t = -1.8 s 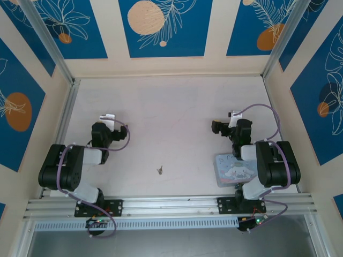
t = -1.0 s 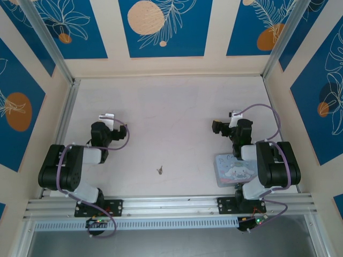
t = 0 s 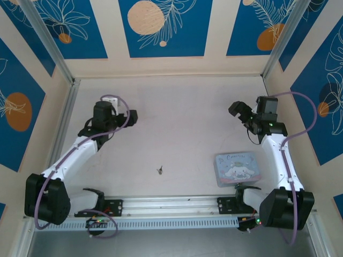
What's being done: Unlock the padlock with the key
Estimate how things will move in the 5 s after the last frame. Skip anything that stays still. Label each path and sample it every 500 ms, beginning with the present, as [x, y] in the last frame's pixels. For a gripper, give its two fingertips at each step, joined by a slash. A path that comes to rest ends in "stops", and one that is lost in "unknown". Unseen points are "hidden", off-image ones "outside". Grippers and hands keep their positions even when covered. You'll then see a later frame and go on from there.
light blue cartoon tin box: [237, 169] [236, 169] [235, 168] [226, 166] [205, 161] [205, 161] [205, 161] [199, 155] [185, 144] [177, 137] [177, 133]
small metal padlock: [238, 186] [238, 186] [237, 185] [230, 182] [213, 175] [212, 175] [212, 175] [202, 171] [185, 159] [177, 152] [177, 148]
robot's left gripper: [116, 114]/[134, 113] [149, 123]/[167, 124] [156, 123]/[174, 125] [156, 123]/[174, 125] [154, 125]/[172, 126] [171, 150]/[189, 150] [180, 162]/[198, 160] [181, 155]/[197, 150] [165, 136]/[180, 128] [158, 129]/[172, 120] [158, 126]/[171, 117]
robot's right gripper: [233, 109]/[248, 121] [247, 138]/[260, 156] [252, 148]/[262, 167] [235, 143]/[245, 161] [210, 127]/[222, 143] [219, 134]/[230, 149] [216, 133]/[227, 148] [210, 134]/[220, 149] [191, 128]/[201, 143] [184, 119]/[193, 134] [184, 114]/[194, 129]

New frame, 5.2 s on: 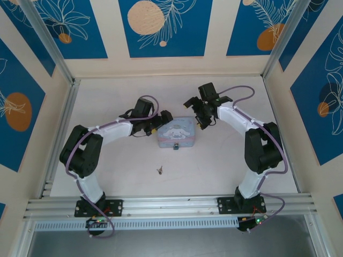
robot's left gripper: [158, 129]/[171, 120] [146, 126]/[161, 118] [136, 134]/[151, 125] [123, 135]/[138, 125] [120, 137]/[134, 126] [121, 137]/[135, 126] [121, 136]/[136, 126] [122, 136]/[136, 125] [122, 136]/[137, 125] [123, 136]/[137, 125] [131, 140]/[143, 128]
robot's right gripper: [187, 108]/[198, 123] [183, 119]/[199, 127] [164, 162]/[175, 159] [150, 165]/[160, 162] [151, 170]/[160, 166] [156, 175]/[165, 171] [157, 173]/[166, 167] [159, 176]/[165, 170] [163, 173]/[165, 172] [165, 172]/[165, 172] [171, 165]/[171, 165]

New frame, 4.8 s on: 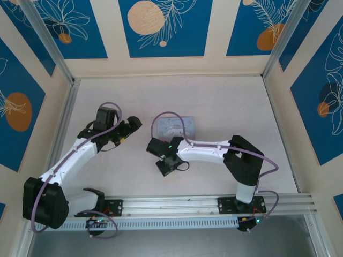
robot's left gripper: [126, 136]/[139, 125] [140, 146]/[151, 134] [153, 142]/[162, 135] [162, 145]/[169, 135] [168, 145]/[170, 135] [170, 142]/[172, 134] [171, 140]/[173, 134] [173, 138]/[173, 134] [172, 137]/[172, 137] [178, 127]/[178, 127] [179, 133]/[179, 133]
robot's right gripper: [168, 168]/[168, 168] [173, 160]/[173, 160] [179, 143]/[179, 143] [179, 137]/[179, 137] [178, 137]/[178, 137] [177, 139]/[177, 139] [176, 139]/[176, 139] [176, 139]/[176, 139] [179, 139]/[187, 143] [186, 136]/[196, 142] [185, 134]/[193, 136]

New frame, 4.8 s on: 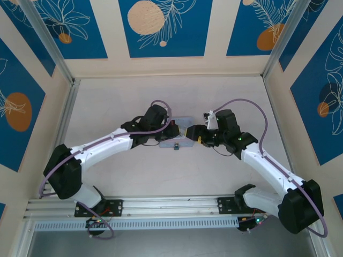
small silver keys on a ring: [180, 134] [184, 134] [184, 129] [185, 125] [186, 125] [186, 127] [184, 129] [181, 131] [176, 131] stops
robot's left gripper: [178, 132]/[178, 132] [183, 132]/[183, 132] [183, 127]/[183, 127] [184, 122]/[184, 122] [185, 123]/[185, 123] [185, 123]/[185, 123] [174, 127]/[180, 120] [172, 131]/[176, 123] [173, 131]/[176, 126] [175, 131]/[177, 128] [176, 130]/[177, 129]
robot's right gripper: [185, 134]/[193, 137] [186, 130]/[192, 132] [187, 126]/[191, 129] [186, 123]/[189, 126] [186, 124]/[187, 125] [187, 124]/[187, 124] [187, 129]/[187, 129] [183, 130]/[183, 130] [177, 131]/[177, 131] stops

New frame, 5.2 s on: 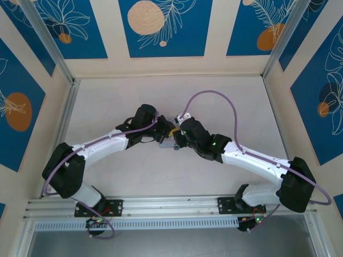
small silver keys on a ring: [173, 132] [176, 132] [173, 126] [170, 119] [171, 114] [173, 110] [173, 108] [173, 109] stops
robot's left gripper: [176, 130]/[176, 130] [175, 128]/[175, 128] [168, 121]/[168, 121] [167, 112]/[167, 112] [168, 105]/[168, 105] [170, 103]/[170, 103] [170, 101]/[170, 101] [170, 102]/[170, 102] [170, 102]/[170, 102] [169, 104]/[169, 104] [169, 104]/[169, 104]
robot's right gripper: [176, 132]/[180, 130] [186, 119]/[206, 119] [192, 119]/[210, 123] [192, 116]/[204, 125] [188, 103]/[192, 111] [178, 102]/[179, 106] [173, 103]/[174, 106] [172, 104]/[172, 107] [172, 107]/[172, 108] stops

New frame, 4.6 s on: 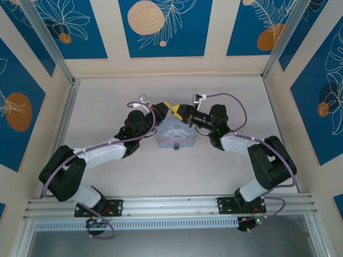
small silver keys on a ring: [171, 111] [171, 111] [172, 111] [172, 110] [171, 110] [171, 110] [174, 111] [176, 113] [181, 121] [183, 127] [185, 128]
robot's left gripper: [169, 104]/[169, 104] [169, 105]/[169, 105] [168, 105]/[168, 105] [168, 105]/[168, 105] [168, 104]/[168, 104] [168, 105]/[168, 105] [168, 105]/[168, 105] [155, 111]/[162, 104] [150, 141]/[165, 138] [162, 152]/[175, 152] [169, 147]/[182, 147]
robot's right gripper: [173, 108]/[173, 109] [173, 108]/[173, 109] [172, 106]/[173, 110] [174, 106]/[175, 109] [171, 107]/[171, 108] [171, 107]/[171, 107] [171, 107]/[171, 107] [177, 111]/[177, 111] [183, 121]/[184, 121] [184, 127]/[184, 127] [188, 128]/[188, 128]

